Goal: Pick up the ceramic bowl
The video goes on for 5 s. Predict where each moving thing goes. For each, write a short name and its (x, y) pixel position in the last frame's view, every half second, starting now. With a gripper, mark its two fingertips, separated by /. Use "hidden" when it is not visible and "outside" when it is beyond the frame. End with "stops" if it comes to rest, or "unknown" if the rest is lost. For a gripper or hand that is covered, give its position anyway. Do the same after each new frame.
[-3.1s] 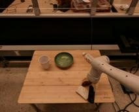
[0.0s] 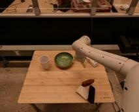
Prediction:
robot's right gripper: (84, 67)/(73, 61) (80, 61)/(69, 58) (78, 59)/(67, 56) (77, 57)/(66, 55) (77, 58)/(67, 54) (76, 60)/(66, 57) (77, 62)/(67, 59) (75, 62)/(68, 60) (76, 63)/(67, 60) (78, 65)/(67, 61) (78, 64)/(67, 60)

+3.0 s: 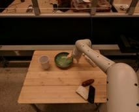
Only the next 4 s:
green ceramic bowl: (64, 60) (64, 60) (63, 60) (63, 60) (63, 60) (64, 60) (65, 60) (66, 60) (65, 57)
robot's right gripper: (77, 62)/(67, 59) (75, 62)/(68, 60) (76, 63)/(67, 60) (78, 65)/(67, 61) (78, 64)/(67, 60) (74, 63)/(69, 61) (73, 61)/(70, 60) (75, 58)/(73, 57) (76, 55)/(74, 55)

